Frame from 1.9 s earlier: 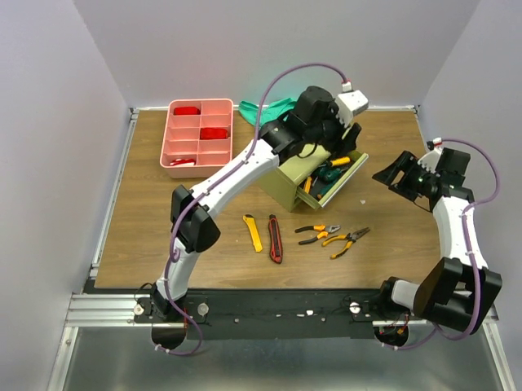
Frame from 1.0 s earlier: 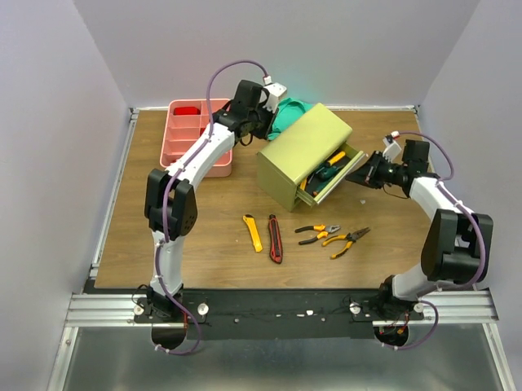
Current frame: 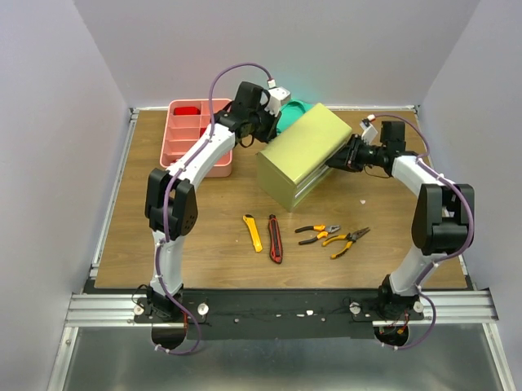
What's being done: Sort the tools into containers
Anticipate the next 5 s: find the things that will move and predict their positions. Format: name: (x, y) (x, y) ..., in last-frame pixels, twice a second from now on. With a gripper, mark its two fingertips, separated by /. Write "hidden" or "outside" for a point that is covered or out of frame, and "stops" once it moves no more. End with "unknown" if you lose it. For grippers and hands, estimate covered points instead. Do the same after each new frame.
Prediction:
green metal drawer cabinet: (304, 156) (304, 156) (304, 156) (305, 156) (305, 156) (315, 164) (318, 166) (319, 166) (318, 164) (315, 160) (310, 156)
robot's left gripper: (276, 136)/(276, 136) (266, 112)/(276, 119) (287, 133)/(293, 139) (292, 143)/(298, 149) (295, 150)/(300, 156) (298, 151)/(303, 157) (316, 175)/(316, 175) (330, 181)/(330, 181) (338, 173)/(338, 173) (339, 162)/(339, 162) (338, 155)/(339, 156)
robot's right gripper: (327, 163)/(329, 164) (336, 182)/(342, 189) (331, 168)/(334, 176) (323, 164)/(324, 171) (322, 168)/(322, 170) (333, 181)/(334, 182) (339, 182)/(339, 183) (339, 182)/(339, 183) (344, 184)/(345, 186) (355, 187)/(356, 188) (361, 174)/(366, 177)

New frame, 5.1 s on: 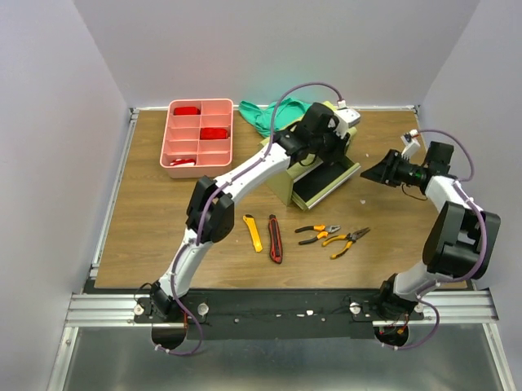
yellow-handled long-nose pliers: (346, 241) (346, 241) (345, 241) (343, 240) (342, 239) (342, 239) (342, 239) (343, 232) (341, 200) (323, 180) (322, 181)
robot's left gripper: (340, 153)/(344, 157) (319, 111)/(330, 123) (297, 131)/(308, 143) (293, 131)/(304, 144) (284, 126)/(296, 137) (282, 126)/(294, 138) (280, 126)/(292, 138) (280, 126)/(292, 138) (281, 126)/(293, 138) (278, 129)/(292, 142) (278, 129)/(292, 142)
robot's right gripper: (362, 175)/(368, 177) (358, 233)/(361, 212) (356, 252)/(350, 226) (346, 245)/(344, 238) (351, 225)/(351, 225) (352, 252)/(345, 241) (343, 254)/(337, 245) (345, 246)/(345, 246) (340, 210)/(340, 210) (327, 186)/(327, 186) (327, 186)/(327, 186)

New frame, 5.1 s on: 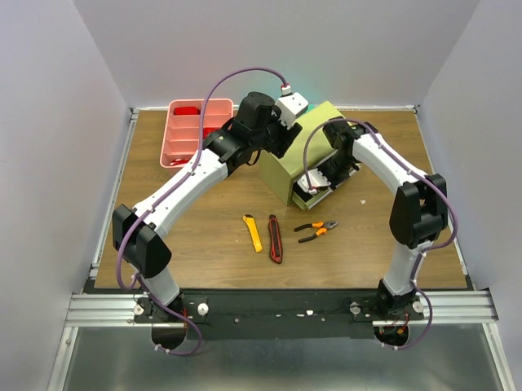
orange and black pliers: (316, 231) (316, 231) (316, 231) (316, 231) (317, 227) (322, 208) (319, 191) (318, 186) (318, 186) hidden (318, 186)
robot's left gripper: (278, 129)/(292, 142) (279, 130)/(293, 143) (280, 126)/(296, 140) (278, 127)/(294, 142) (272, 125)/(289, 140) (273, 124)/(290, 138) (274, 122)/(291, 137) (267, 123)/(285, 138) (267, 123)/(285, 138) (231, 142)/(252, 148) (198, 171)/(219, 168)
robot's right gripper: (327, 186)/(327, 186) (324, 188)/(318, 181) (326, 220)/(319, 208) (314, 241)/(307, 231) (311, 239)/(311, 239) (323, 218)/(323, 218) (324, 193)/(324, 193) (321, 190)/(321, 190) (321, 190)/(316, 181) (286, 215)/(288, 201) (264, 237)/(278, 225)

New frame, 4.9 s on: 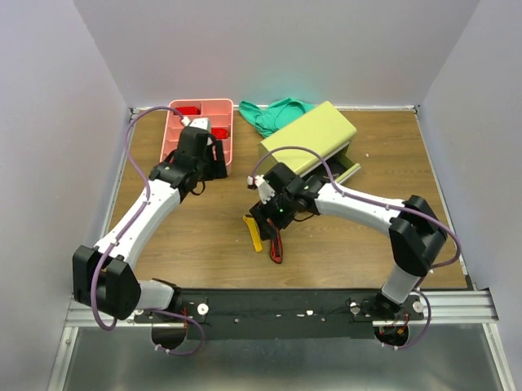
red and black utility knife: (276, 239) (277, 240) (280, 240) (288, 228) (331, 204) (324, 185) (320, 175) (317, 170) stops
yellow utility knife: (253, 233) (253, 233) (253, 233) (253, 233) (253, 233) (253, 233) (253, 233) (253, 233) (253, 233) (254, 231) (245, 218)
robot's left gripper: (203, 170)/(224, 168) (187, 183)/(206, 177) (185, 180)/(203, 172) (180, 165)/(199, 157) (187, 156)/(204, 148) (189, 153)/(206, 146) (192, 152)/(209, 146) (238, 194)/(255, 193) (245, 225)/(261, 224) (252, 228)/(258, 227) (247, 217)/(247, 217)
robot's right gripper: (263, 236)/(276, 223) (267, 239)/(285, 230) (274, 235)/(279, 231) (277, 228)/(279, 222) (329, 209)/(325, 203) (322, 181)/(318, 176) (326, 179)/(318, 165) (334, 181)/(334, 163) (363, 162)/(378, 145) (361, 159)/(377, 143) (362, 145)/(379, 129)

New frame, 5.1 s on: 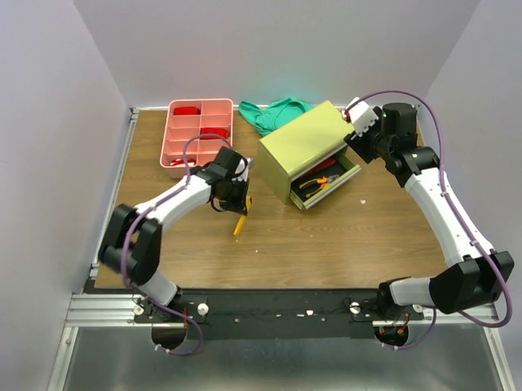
yellow utility knife: (243, 216) (300, 160) hidden hidden hidden (315, 180) (313, 178) (312, 174) hidden hidden hidden
robot's left gripper: (246, 213)/(246, 213) (305, 166)/(305, 166) (337, 175)/(337, 175) (320, 171)/(324, 177) (341, 141)/(355, 161) (259, 92)/(259, 92) (274, 127)/(274, 127) (275, 130)/(275, 130) (274, 131)/(274, 131) (259, 122)/(279, 126) (226, 106)/(252, 113)
robot's right gripper: (362, 145)/(379, 129) (372, 139)/(393, 122) (411, 130)/(443, 126) (401, 136)/(431, 135) (389, 148)/(417, 148) (363, 186)/(363, 186) (330, 198)/(330, 198) (317, 191)/(317, 191) (310, 179)/(310, 179) (344, 171)/(359, 187) (382, 158)/(404, 171)

